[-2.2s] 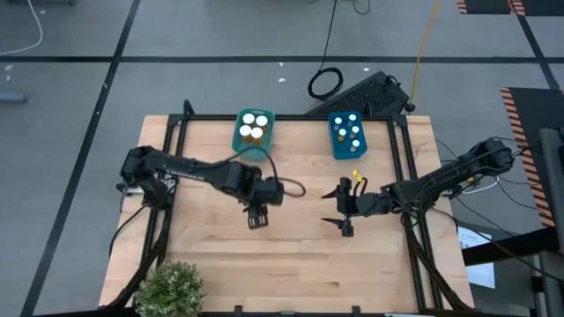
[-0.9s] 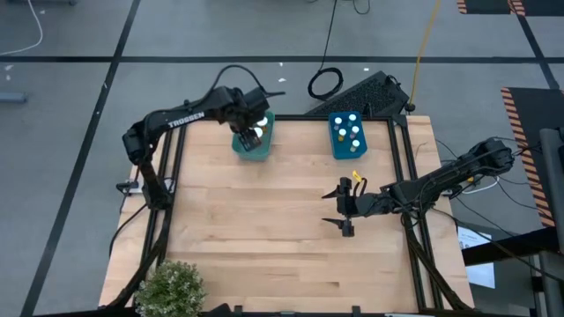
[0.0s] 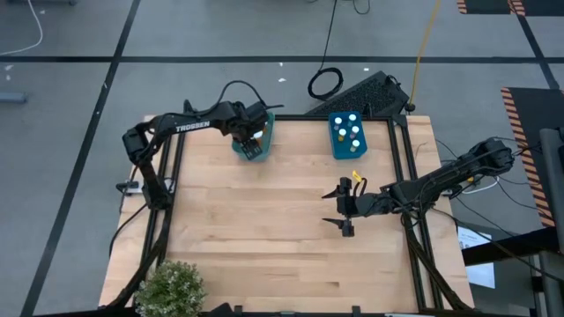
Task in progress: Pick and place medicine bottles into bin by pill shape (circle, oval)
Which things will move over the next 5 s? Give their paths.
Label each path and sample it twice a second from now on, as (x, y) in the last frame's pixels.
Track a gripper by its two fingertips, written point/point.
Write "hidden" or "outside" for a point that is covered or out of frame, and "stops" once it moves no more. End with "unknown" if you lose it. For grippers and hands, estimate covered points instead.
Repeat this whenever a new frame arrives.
robot's left gripper: (244, 137)/(250, 146) (244, 138)/(250, 148) (244, 137)/(251, 148) (247, 136)/(253, 146) (253, 135)/(257, 140) (254, 134)/(256, 137) (252, 148)/(253, 152) (253, 158)/(253, 160) (260, 170)/(260, 170) (254, 170)/(254, 171) (244, 174)/(244, 175)
robot's right gripper: (322, 218)/(322, 198) (322, 218)/(322, 198) (322, 218)/(322, 198) (322, 218)/(322, 198) (321, 216)/(321, 196) (320, 211)/(321, 192) (329, 195)/(330, 181) (339, 184)/(340, 179) (340, 186)/(340, 186) (346, 186)/(346, 186) (350, 187)/(350, 187)

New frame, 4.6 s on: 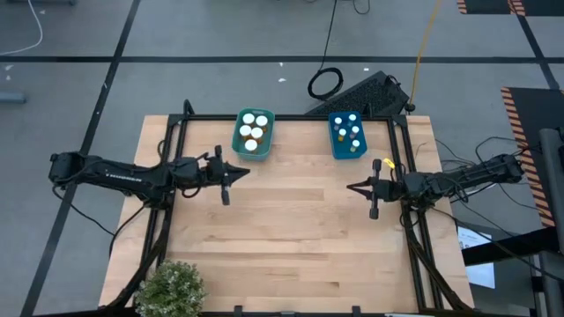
robot's left gripper: (251, 171)/(251, 171) (242, 174)/(242, 175) (241, 180)/(241, 180) (239, 179)/(239, 179) (233, 178)/(233, 178) (229, 178)/(229, 178) (225, 179)/(225, 179) stops

